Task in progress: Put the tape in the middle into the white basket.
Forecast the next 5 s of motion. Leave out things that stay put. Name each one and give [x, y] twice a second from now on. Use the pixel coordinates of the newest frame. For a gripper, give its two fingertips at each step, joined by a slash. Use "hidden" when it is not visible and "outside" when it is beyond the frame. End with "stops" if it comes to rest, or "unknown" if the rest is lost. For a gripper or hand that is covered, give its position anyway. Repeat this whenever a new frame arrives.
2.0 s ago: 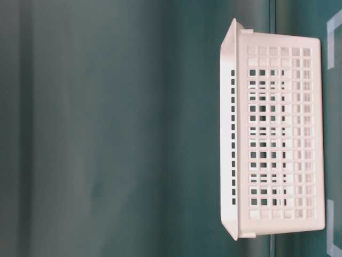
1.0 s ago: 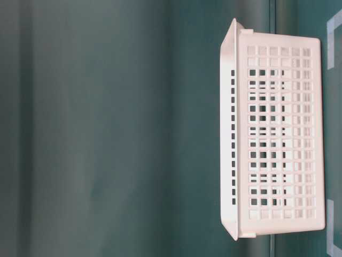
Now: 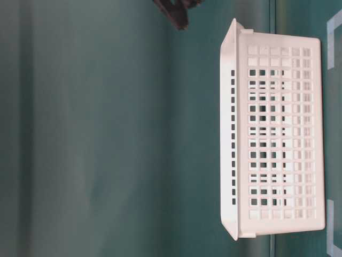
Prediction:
black robot gripper: [183, 28]/[197, 4] [222, 60]/[242, 42] [261, 88]/[283, 74] [291, 100]/[306, 89] [321, 112]/[328, 104] [339, 120]/[341, 114] outside outside outside outside outside

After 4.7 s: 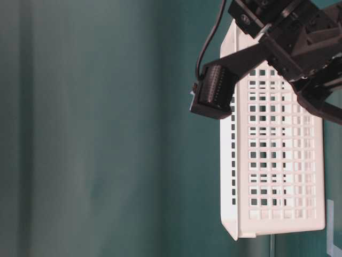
teal tape roll: hidden hidden hidden hidden [312, 137] [270, 134] [242, 130] [216, 124] [209, 110] [206, 99] [221, 96]
black robot gripper: outside outside outside outside [305, 147]/[324, 147] [265, 145]/[281, 146] [240, 141]/[250, 142] [217, 135]/[221, 136] [211, 121]/[213, 122] [209, 111]/[210, 112] [212, 108]/[213, 109]

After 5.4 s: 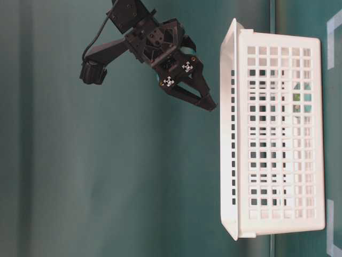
black robot gripper: [212, 108]/[213, 109] [202, 115]/[204, 117] [200, 122]/[206, 121] [201, 105]/[210, 98] [198, 76]/[207, 60] [193, 41]/[202, 24] [186, 1]/[195, 0] outside outside outside outside

